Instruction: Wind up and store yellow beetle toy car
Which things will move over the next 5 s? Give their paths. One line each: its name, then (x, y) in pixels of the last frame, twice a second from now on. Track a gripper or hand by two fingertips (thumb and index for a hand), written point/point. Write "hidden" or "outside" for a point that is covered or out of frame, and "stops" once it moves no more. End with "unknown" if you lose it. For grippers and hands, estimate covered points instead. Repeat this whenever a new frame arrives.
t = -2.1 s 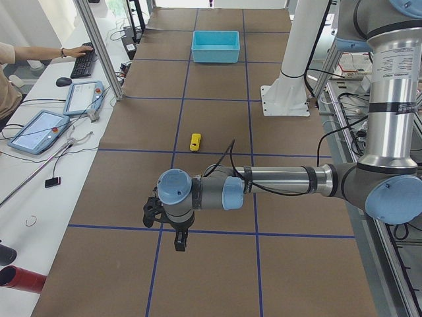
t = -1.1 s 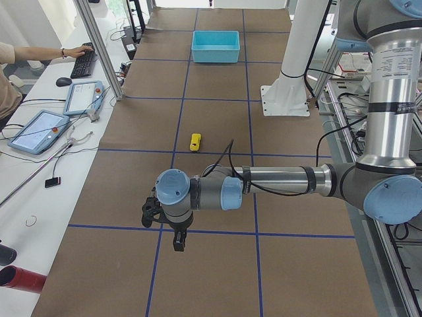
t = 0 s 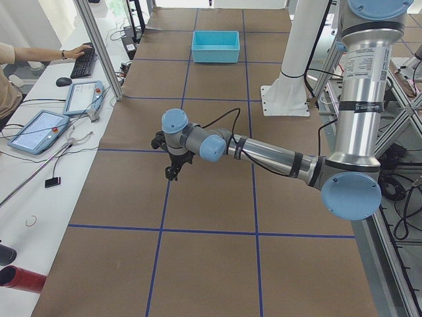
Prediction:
human hand: (84, 54)/(91, 46) (76, 66)/(83, 61) (68, 79)/(74, 76) (66, 80)/(72, 78) (68, 77)/(75, 74) (70, 73)/(79, 69) (73, 69)/(84, 63) (68, 77)/(75, 74) (66, 81)/(72, 78) stops
robot's left gripper: (176, 179)/(189, 164) (184, 144)/(200, 135) (193, 133)/(210, 130) (192, 134)/(208, 135) (187, 132)/(203, 134) (187, 135)/(203, 137) (189, 136)/(203, 138) (187, 137)/(200, 139) (189, 137)/(198, 138) (190, 135)/(198, 137) (195, 134)/(197, 134)

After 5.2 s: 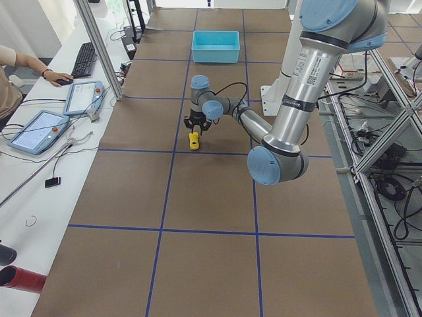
yellow beetle toy car: (194, 141) (194, 141) (194, 141) (194, 140) (194, 139) (194, 138) (195, 134) (198, 135) (202, 139) (204, 141) (204, 143)
robot's left gripper: (193, 134)/(200, 135) (186, 134)/(203, 136) (182, 137)/(198, 138) (184, 137)/(199, 136) (186, 137)/(199, 137) (189, 137)/(198, 136) (191, 129)/(199, 130) (197, 132)/(206, 134) (199, 134)/(208, 135) (201, 137)/(209, 138) (201, 139)/(210, 139)

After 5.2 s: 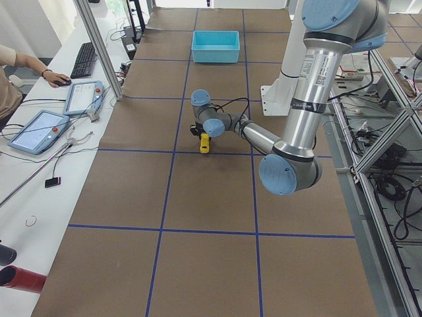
yellow beetle toy car: (204, 143) (204, 144) (204, 146) (205, 148) (205, 151) (206, 154) (207, 156) (207, 159) (208, 160) (208, 162) (208, 164)
robot's left gripper: (201, 139)/(210, 139) (200, 140)/(209, 140) (200, 141)/(209, 142) (201, 144)/(209, 145) (201, 147)/(210, 148) (202, 149)/(211, 150) (203, 151)/(212, 152) (203, 153)/(212, 154) (204, 155)/(213, 155) (204, 156)/(213, 156) (205, 158)/(214, 159)

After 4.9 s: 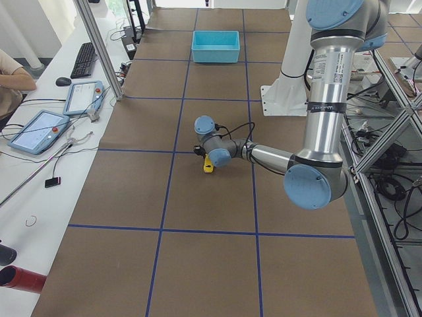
yellow beetle toy car: (208, 163) (209, 166) (209, 169) (211, 160) (213, 141) (216, 113) (219, 84) (220, 67) stops
robot's left gripper: (205, 158)/(214, 158) (204, 160)/(213, 161) (205, 163)/(214, 164) (204, 164)/(215, 165) (197, 164)/(214, 165) (188, 171)/(206, 171) (175, 193)/(194, 186) (176, 222)/(188, 204) (184, 242)/(191, 218) (194, 249)/(196, 223) (196, 251)/(197, 224)
robot's right gripper: (206, 12)/(205, 7) (205, 12)/(205, 7) (205, 12)/(205, 7) (205, 12)/(205, 7) (205, 12)/(204, 6) (196, 10)/(194, 5) (196, 19)/(192, 14) (203, 39)/(194, 35) (212, 54)/(199, 52) (219, 65)/(206, 64) (222, 68)/(209, 68)

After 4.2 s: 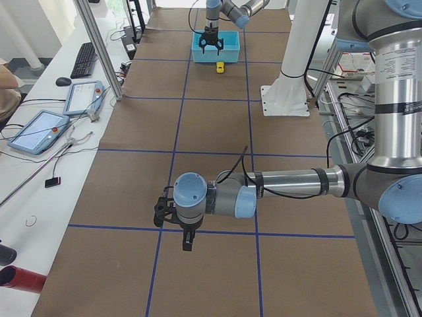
yellow beetle toy car: (220, 67) (220, 67) (220, 67) (221, 67) (221, 67) (220, 63) (217, 56) (217, 46) (219, 34) (219, 31) (217, 38)
robot's right gripper: (217, 60)/(204, 59) (220, 67)/(208, 67) (223, 69)/(211, 69) (225, 69)/(213, 70) (225, 70)/(215, 70) (223, 71)/(217, 71) (221, 65)/(215, 65) (216, 48)/(209, 47) (221, 33)/(214, 33) (218, 38)/(212, 39) (216, 46)/(210, 46)

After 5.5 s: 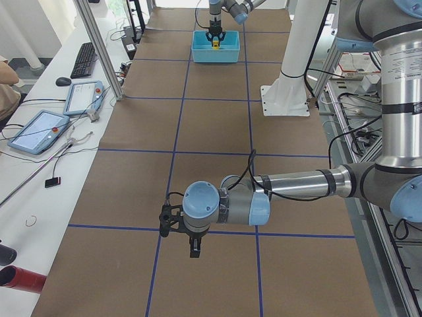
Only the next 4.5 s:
robot's right gripper: (217, 50)/(211, 50) (220, 51)/(210, 52) (218, 43)/(206, 43) (209, 23)/(199, 19) (204, 15)/(200, 10) (208, 16)/(207, 11) (207, 15)/(206, 10) (207, 12)/(207, 7) stops

